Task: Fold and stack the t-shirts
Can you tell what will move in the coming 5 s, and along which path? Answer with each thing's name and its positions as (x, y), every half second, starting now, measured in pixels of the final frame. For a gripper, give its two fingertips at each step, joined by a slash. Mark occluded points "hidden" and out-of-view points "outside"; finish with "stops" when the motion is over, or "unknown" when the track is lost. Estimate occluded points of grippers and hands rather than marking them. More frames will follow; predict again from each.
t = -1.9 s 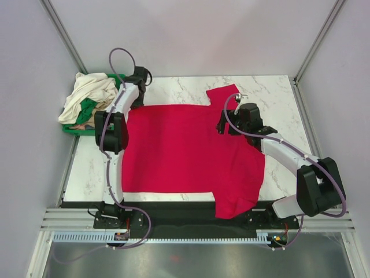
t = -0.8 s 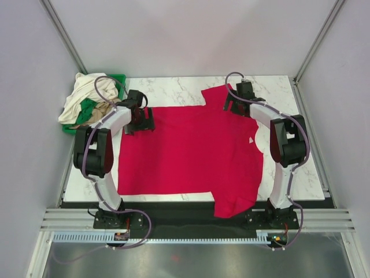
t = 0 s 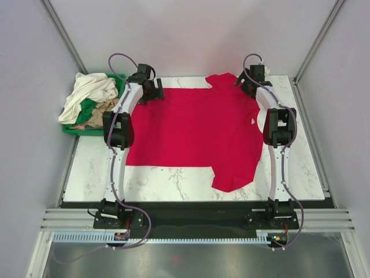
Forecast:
red t-shirt: (197, 130) (197, 129) (197, 129) (197, 129) (197, 129) (197, 129) (197, 129) (196, 127) (195, 117) (196, 113) (197, 111)
robot's left gripper: (147, 103)/(163, 99) (135, 101)/(152, 95) (130, 155)/(144, 146) (125, 165)/(136, 155) (127, 160)/(128, 159) (129, 159)/(129, 159) (131, 158)/(131, 158) (133, 156)/(133, 156) (129, 131)/(129, 131) (130, 113)/(130, 113) (128, 118)/(132, 115)
robot's right gripper: (236, 86)/(248, 94) (235, 86)/(249, 94) (216, 130)/(233, 134) (226, 158)/(243, 163) (232, 166)/(245, 170) (234, 176)/(238, 177) (236, 178)/(236, 178) (242, 166)/(242, 166) (247, 133)/(247, 133) (245, 112)/(245, 112) (238, 100)/(245, 103)

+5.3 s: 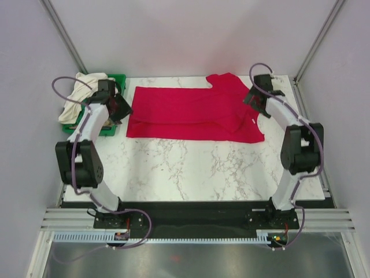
red t-shirt: (197, 111) (197, 111) (196, 111) (200, 108) (202, 115) (202, 123) (203, 128) (206, 135) stops
robot's left gripper: (121, 122)/(131, 114) (127, 142)/(136, 134) (130, 134)/(133, 131) (130, 120)/(130, 120) (136, 153)/(136, 153) (130, 127)/(130, 127) (132, 161)/(132, 161) (123, 154)/(131, 146) (118, 145)/(134, 136) stops
robot's right gripper: (248, 104)/(264, 113) (245, 133)/(259, 143) (251, 134)/(259, 140) (265, 123)/(265, 123) (268, 143)/(268, 143) (274, 115)/(274, 115) (269, 155)/(269, 155) (281, 136)/(291, 150) (245, 81)/(258, 88) (229, 77)/(242, 80) (225, 86)/(236, 88)

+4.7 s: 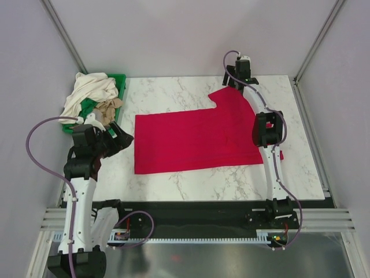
red t-shirt: (207, 136) (207, 136) (207, 136) (207, 136) (207, 138) (207, 138) (207, 138) (207, 139) (205, 144) (207, 147) (207, 148)
robot's left gripper: (117, 145)/(132, 137) (116, 145)/(131, 137) (115, 145)/(129, 137) (120, 129)/(133, 121) (128, 112)/(138, 106) (134, 119)/(144, 114) (137, 117)/(143, 114) (139, 117)/(139, 117) (133, 123)/(133, 123) (133, 133)/(133, 133) (124, 145)/(137, 137)
robot's right gripper: (225, 82)/(238, 84) (228, 87)/(235, 88) (231, 88)/(231, 88) (234, 77)/(234, 77) (228, 97)/(228, 97) (229, 95)/(229, 95) (229, 98)/(229, 98) (233, 99)/(233, 99) (248, 118)/(248, 118) (259, 130)/(259, 130) (264, 137)/(273, 144)

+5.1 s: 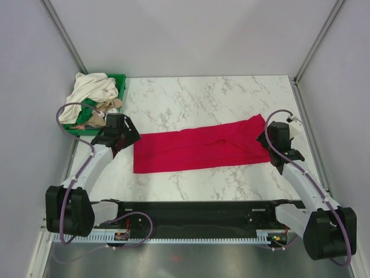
red t-shirt: (207, 148) (206, 148) (192, 133) (190, 136) (190, 137) (190, 137) (190, 137) (191, 138) (191, 141) (193, 133) (192, 121)
robot's left gripper: (126, 143)/(139, 136) (145, 141)/(156, 137) (152, 157)/(163, 153) (175, 179)/(187, 176) (179, 164)/(194, 162) (154, 174)/(168, 170) (152, 185)/(164, 181) (159, 183)/(168, 180) (169, 189)/(169, 189) (179, 178)/(179, 178) (172, 135)/(172, 135)
robot's right gripper: (260, 135)/(270, 142) (242, 136)/(250, 141) (219, 94)/(226, 99) (190, 86)/(197, 91) (187, 88)/(197, 92) (204, 158)/(217, 160) (204, 186)/(214, 187) (201, 190)/(205, 191) (208, 193)/(208, 193) (216, 174)/(216, 174) (215, 134)/(215, 134)

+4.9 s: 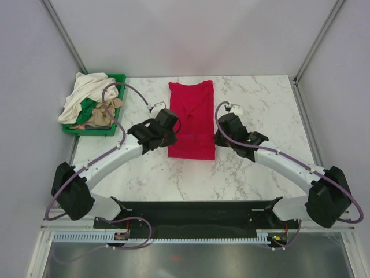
robot's left gripper: (173, 139)/(173, 139) (175, 127)/(175, 127) (171, 122)/(179, 121) (160, 111)/(177, 108) (163, 148)/(175, 146) (149, 151)/(163, 149) (146, 155)/(162, 153) (158, 151)/(173, 148) (165, 146)/(178, 143) (168, 150)/(178, 147) (174, 148)/(174, 148)
robot's right gripper: (215, 138)/(215, 138) (215, 126)/(215, 126) (211, 117)/(217, 118) (215, 115)/(227, 117) (193, 135)/(201, 135) (189, 128)/(197, 127) (194, 95)/(207, 95) (209, 139)/(221, 140) (208, 148)/(216, 149) (213, 151)/(214, 152) (214, 152)/(214, 152)

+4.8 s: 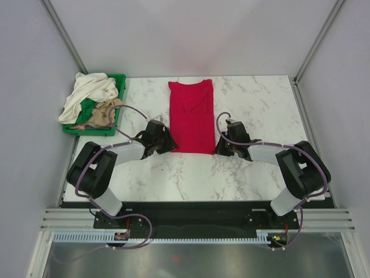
red t-shirt: (191, 117) (190, 120) (186, 140) (185, 143) (183, 139) (182, 137) (180, 133) (179, 132) (178, 132) (176, 129) (176, 127)
robot's left gripper: (172, 148)/(177, 146) (175, 151)/(175, 151) (180, 174)/(180, 174) (179, 172)/(179, 172) (168, 155)/(168, 155) (160, 135)/(160, 135) (157, 124)/(157, 124) (144, 115)/(158, 107) (162, 119)/(169, 117) (160, 117)/(167, 113) (155, 104)/(171, 99)
robot's right gripper: (214, 152)/(214, 152) (215, 154)/(215, 154) (223, 163)/(223, 163) (225, 155)/(225, 155) (215, 134)/(215, 134) (206, 117)/(206, 117) (200, 107)/(200, 107) (209, 94)/(221, 98) (195, 120)/(198, 121) (198, 142)/(199, 142) (194, 118)/(205, 121)

